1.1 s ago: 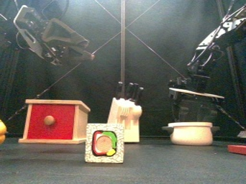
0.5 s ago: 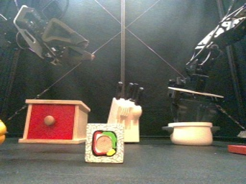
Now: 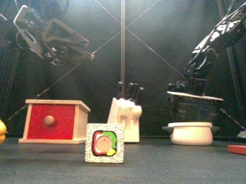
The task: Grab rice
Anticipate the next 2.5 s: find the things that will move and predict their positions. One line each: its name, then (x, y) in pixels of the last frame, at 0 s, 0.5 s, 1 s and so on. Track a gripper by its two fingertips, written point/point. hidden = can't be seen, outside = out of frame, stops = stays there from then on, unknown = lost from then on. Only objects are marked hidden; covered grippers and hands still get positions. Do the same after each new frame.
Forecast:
right gripper: (180, 135)/(204, 137) (181, 138)/(205, 138) (182, 140)/(205, 140) (183, 140)/(204, 141) (185, 141)/(201, 141) (186, 141)/(198, 141)

